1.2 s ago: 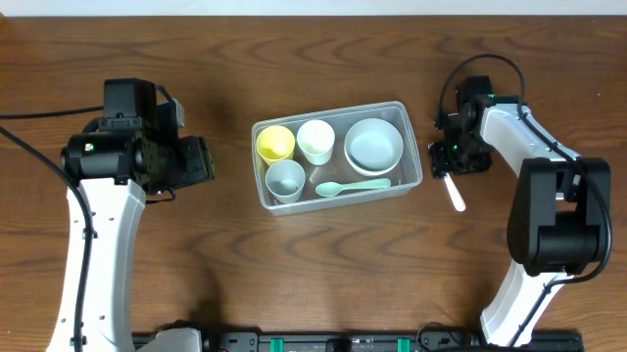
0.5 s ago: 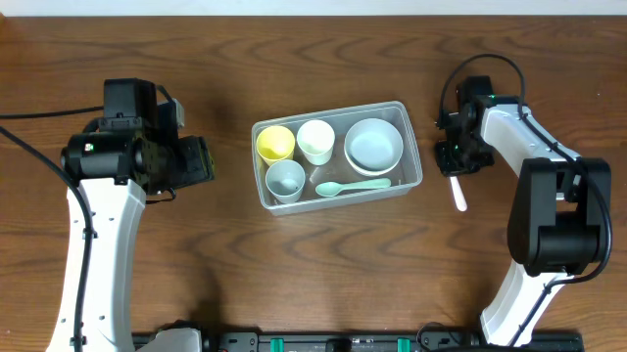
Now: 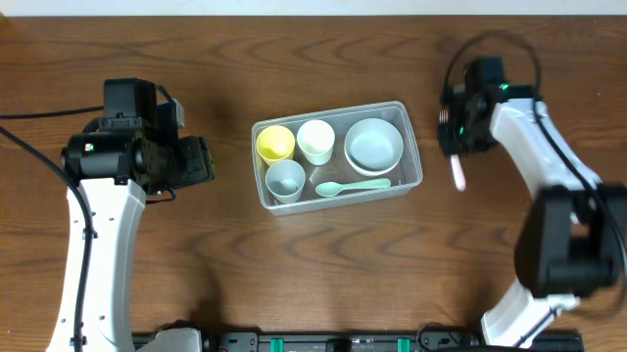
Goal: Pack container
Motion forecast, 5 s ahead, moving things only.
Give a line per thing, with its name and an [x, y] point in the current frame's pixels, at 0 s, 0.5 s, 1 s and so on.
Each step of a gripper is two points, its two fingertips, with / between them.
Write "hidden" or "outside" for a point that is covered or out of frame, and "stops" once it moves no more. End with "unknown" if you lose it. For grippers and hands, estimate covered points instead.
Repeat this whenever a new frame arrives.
white plastic fork: [453, 151] hidden [348, 176] [345, 177] [344, 177] [345, 183] stops
robot's left gripper: [179, 173]/[211, 164] [179, 173]/[211, 164] [179, 173]/[211, 164] [179, 173]/[211, 164] [179, 173]/[211, 164] [179, 173]/[211, 164] [175, 161]/[216, 151] [185, 139]/[237, 137] [176, 152]/[230, 151] [155, 222]/[215, 221] [157, 244]/[213, 237]
robot's right gripper: [448, 140]/[452, 139] [363, 143]/[364, 140] [349, 169]/[350, 161] [368, 155]/[369, 153] [399, 166]/[399, 166] [407, 192]/[407, 192] [395, 145]/[398, 144] [430, 96]/[481, 91] [453, 98]/[508, 96] [474, 167]/[535, 172] [479, 216]/[538, 224]

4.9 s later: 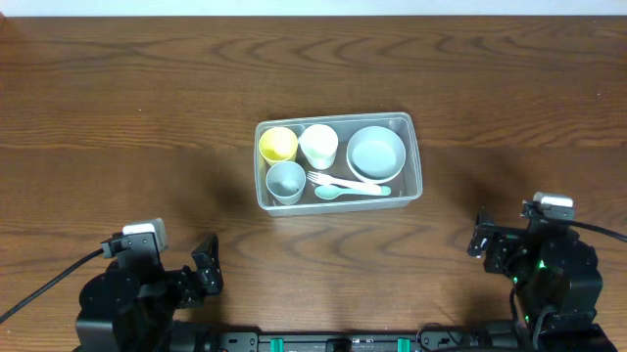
robot's left gripper: [157, 244]/[213, 237] [158, 245]/[213, 237] [158, 245]/[213, 237] [158, 245]/[213, 237] [158, 245]/[213, 237] [158, 245]/[213, 237] [162, 243]/[216, 238] [177, 212]/[228, 214] [172, 196]/[225, 202] stops
robot's right gripper: [480, 209]/[540, 218] [476, 237]/[534, 245] [478, 235]/[536, 242] [459, 193]/[514, 193] [451, 197]/[506, 194] stops

